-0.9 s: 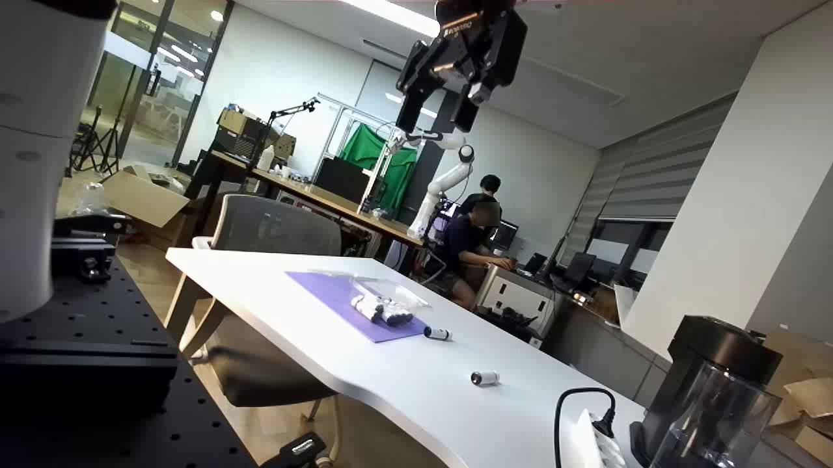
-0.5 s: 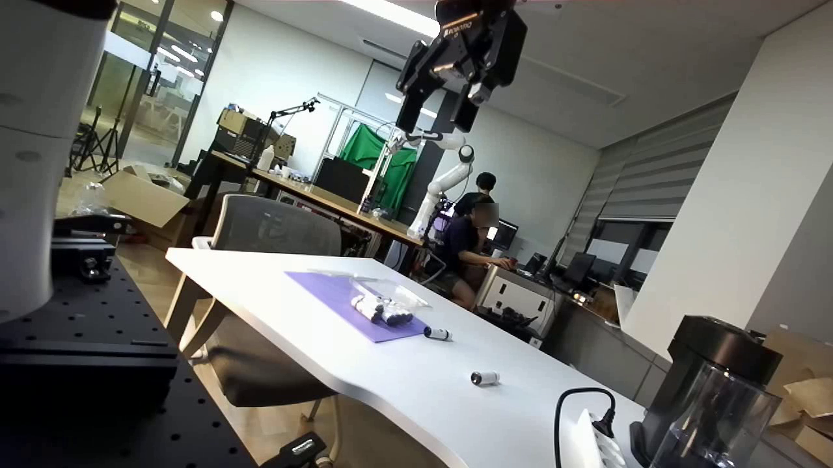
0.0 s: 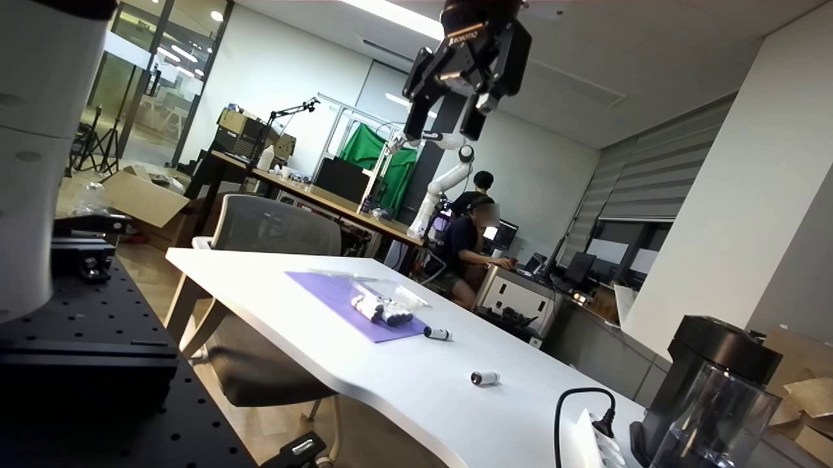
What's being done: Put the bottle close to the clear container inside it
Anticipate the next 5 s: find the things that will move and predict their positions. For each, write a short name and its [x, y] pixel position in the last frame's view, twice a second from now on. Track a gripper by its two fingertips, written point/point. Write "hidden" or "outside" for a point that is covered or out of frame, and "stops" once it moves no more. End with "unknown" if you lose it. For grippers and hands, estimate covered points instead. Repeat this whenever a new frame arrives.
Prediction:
black two-finger gripper: [411, 138]/[470, 138] [438, 187]/[511, 197] [461, 233]/[528, 253] [470, 256]/[525, 278] [470, 259]/[523, 281] [470, 274]/[513, 292] [440, 289]/[471, 303] [442, 302]/[470, 315] [442, 315]/[466, 328] [436, 320]/[459, 334] [434, 328]/[448, 339]

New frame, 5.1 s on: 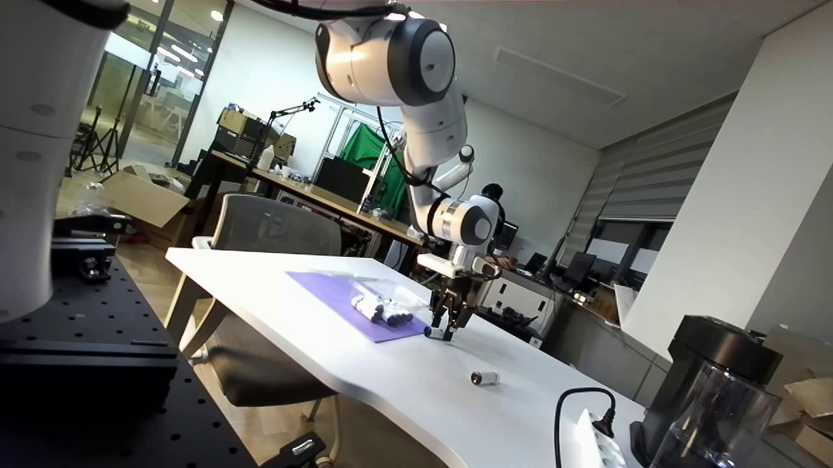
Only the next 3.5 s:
small white bottle with black cap: [437, 333] [448, 325] [454, 311] [458, 297] [461, 286] [447, 291] [419, 297] [405, 295]
black two-finger gripper: [433, 329]/[446, 339] [448, 324]/[456, 331] [452, 310]/[460, 316] [456, 295]/[464, 300] [457, 285]/[466, 289] [440, 290]/[451, 291] [410, 296]/[421, 294] [397, 295]/[407, 292]

